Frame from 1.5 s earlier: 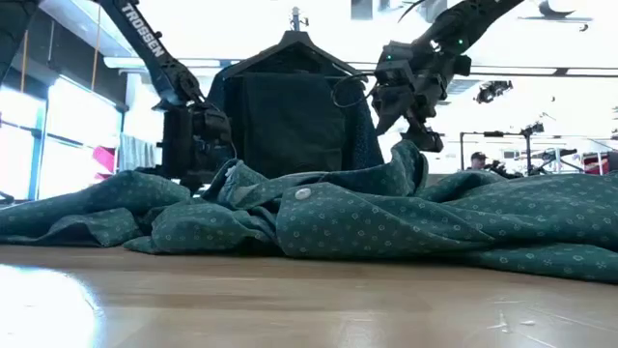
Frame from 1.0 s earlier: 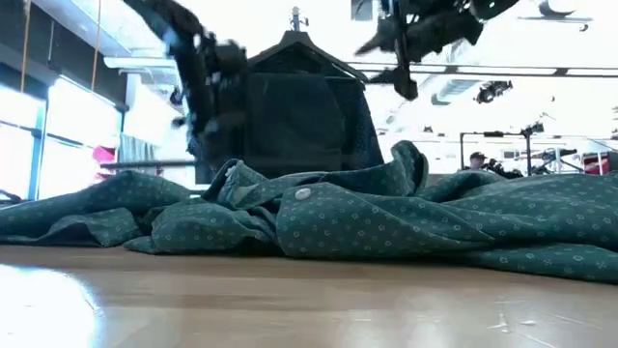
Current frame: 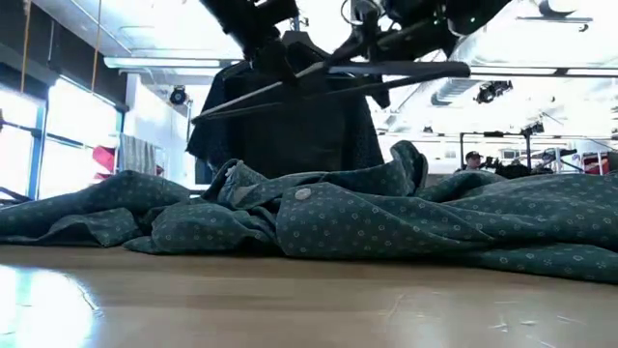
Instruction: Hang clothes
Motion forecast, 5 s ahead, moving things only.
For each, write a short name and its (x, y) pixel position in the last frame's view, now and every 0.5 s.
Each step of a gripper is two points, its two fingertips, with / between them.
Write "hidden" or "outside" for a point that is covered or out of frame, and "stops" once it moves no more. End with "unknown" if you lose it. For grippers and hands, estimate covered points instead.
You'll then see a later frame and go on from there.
green patterned shirt: (323, 215) (323, 215) (323, 215) (323, 215) (321, 215) (320, 213) (318, 207) (316, 201) (320, 195) (326, 189) (327, 182)
black clothes hanger: (333, 85) (385, 90) (437, 95) (478, 101) (476, 108) (469, 103) (463, 101) (456, 99) (438, 99) (412, 99) (383, 94)
left gripper: (293, 85)/(298, 82) (263, 121)/(279, 115) (234, 157)/(260, 148) (209, 188)/(246, 178) (205, 193)/(256, 187) (229, 166)/(268, 162) (256, 135)/(281, 131) (282, 103)/(294, 100) (291, 74)/(298, 71) (289, 45)/(295, 42) (288, 22)/(294, 19)
right gripper: (325, 64)/(353, 77) (370, 66)/(391, 76) (414, 68)/(428, 75) (450, 72)/(458, 76) (449, 78)/(457, 82) (439, 70)/(447, 75) (434, 68)/(441, 72) (428, 66)/(436, 70) (406, 63)/(413, 67) (372, 60)/(379, 65) (341, 53)/(346, 59)

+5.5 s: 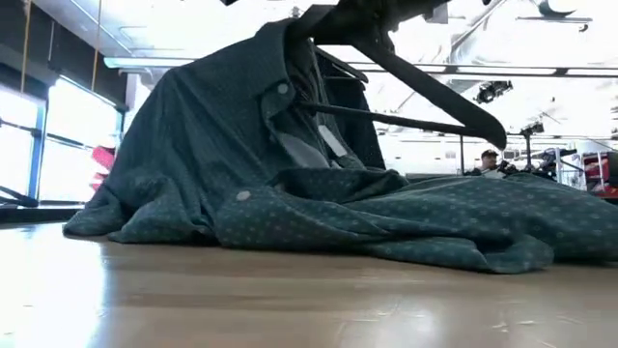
green patterned shirt: (307, 174) (304, 172) (285, 159) (273, 157) (262, 150) (261, 145) (261, 142) (259, 136) (257, 128) (249, 124) (239, 121)
black clothes hanger: (340, 70) (336, 66) (319, 53) (292, 44) (287, 32) (291, 15) (302, 7) (287, 9) (265, 12) (256, 13) (256, 12)
left gripper: outside (217, 40)/(229, 40) (266, 15)/(280, 12) (261, 25)/(270, 23) outside outside outside outside outside outside outside
right gripper: (316, 29)/(321, 35) (311, 25)/(317, 31) (314, 6)/(321, 12) (333, 3)/(372, 12) (391, 76)/(397, 98) (376, 116)/(389, 134) (330, 108)/(354, 122) (349, 97)/(368, 107) (384, 84)/(393, 91) (399, 79)/(405, 84) (401, 78)/(407, 83)

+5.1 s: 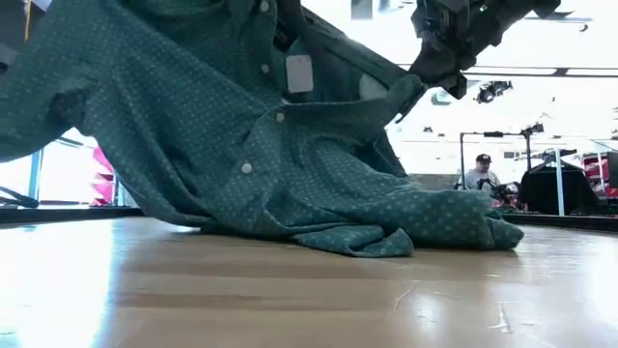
green patterned shirt: (237, 121) (264, 116) (305, 113) (288, 109) (292, 111) (296, 116) (328, 121) (337, 119) (337, 114) (336, 110) (324, 112)
black clothes hanger: (256, 12) (260, 3) (304, 5) hidden hidden (309, 11) (338, 34) (344, 35) (342, 28) (341, 20) (323, 26)
left gripper: outside (230, 12)/(238, 11) outside outside outside outside (264, 28)/(274, 19) (274, 47)/(286, 42) (274, 53)/(285, 48) (269, 55)/(279, 50) (260, 57)/(270, 53)
right gripper: (402, 77)/(408, 83) (397, 16)/(403, 22) outside outside outside (365, 32)/(373, 30) (375, 48)/(383, 48) (377, 42)/(385, 44) (376, 31)/(383, 34) (374, 21)/(381, 24) (386, 29)/(395, 31)

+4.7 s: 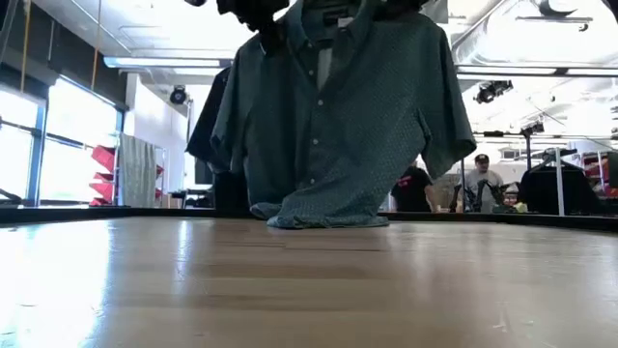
green patterned shirt: (336, 108) (317, 114) (298, 92) (276, 95) (257, 99) (287, 100) (299, 107) (308, 110) (307, 116) stops
black clothes hanger: (340, 17) (311, 31) (299, 2) (272, 2) (256, 2) (292, 3) (302, 7) (315, 10) (317, 25) (314, 32) (312, 35)
left gripper: (267, 55)/(277, 50) (255, 59)/(265, 54) (263, 24)/(270, 20) (236, 26)/(244, 22) (224, 31)/(232, 27) (263, 44)/(271, 40) (270, 53)/(278, 48) (283, 39)/(290, 35) (277, 38)/(284, 34) (264, 37)/(271, 34) (261, 39)/(268, 35)
right gripper: (374, 16)/(380, 20) (394, 37)/(406, 39) (404, 53)/(416, 52) (408, 57)/(420, 56) (408, 58)/(420, 59) (406, 58)/(418, 60) (404, 57)/(415, 59) (402, 41)/(410, 46) (386, 31)/(395, 32) (364, 47)/(373, 48) (360, 55)/(367, 58)

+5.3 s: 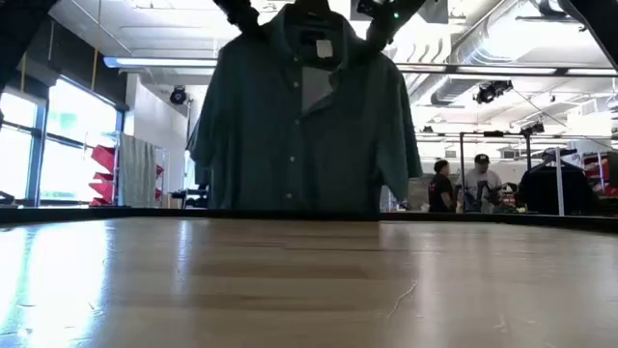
green patterned shirt: (304, 120) (322, 119) (325, 116) (320, 110) (309, 111) (294, 117) (297, 123) (302, 122) (300, 122) (296, 123) (289, 123)
black clothes hanger: (310, 38) (319, 36) (320, 32) (316, 22) (308, 23) (294, 37) (293, 48) (298, 44) (300, 43) (300, 44) (293, 46)
left gripper: (259, 41)/(266, 37) (266, 43)/(272, 39) (267, 41)/(274, 37) (267, 42)/(273, 38) (259, 45)/(266, 41) (249, 61)/(256, 57) (253, 77)/(260, 72) (256, 72)/(263, 68) (251, 58)/(259, 54) (248, 52)/(256, 48) (242, 55)/(251, 51)
right gripper: (359, 56)/(366, 59) (361, 45)/(368, 48) (359, 39)/(365, 42) (358, 28)/(365, 31) (364, 30)/(372, 35) (374, 40)/(384, 50) (372, 42)/(384, 55) (359, 33)/(370, 40) (352, 40)/(363, 41) (352, 49)/(361, 53) (345, 47)/(352, 52)

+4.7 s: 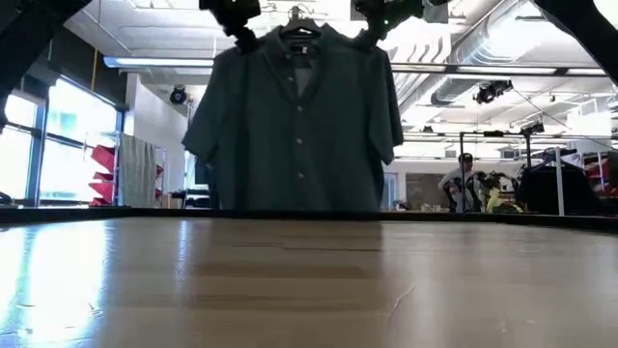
green patterned shirt: (293, 123) (287, 124) (287, 129) (288, 130) (288, 130) (286, 129) (284, 129) (284, 128) (289, 123) (292, 111) (321, 107)
black clothes hanger: (299, 44) (289, 47) (290, 53) (293, 54) (293, 54) (292, 54) (291, 53) (290, 52) (291, 47) (288, 23) (306, 17)
left gripper: (246, 53)/(255, 48) (238, 57)/(248, 52) (238, 49)/(253, 39) (223, 33)/(238, 18) (230, 43)/(239, 41) (239, 39)/(248, 36) (248, 35)/(257, 32) (252, 30)/(261, 27) (237, 20)/(246, 21) outside (223, 5)/(232, 6)
right gripper: (351, 45)/(358, 50) (341, 47)/(349, 53) (345, 46)/(348, 62) (351, 31)/(365, 30) (380, 56)/(390, 64) (366, 57)/(374, 64) (351, 59)/(358, 64) (339, 58)/(346, 62) (340, 47)/(346, 51) (343, 11)/(349, 16) outside

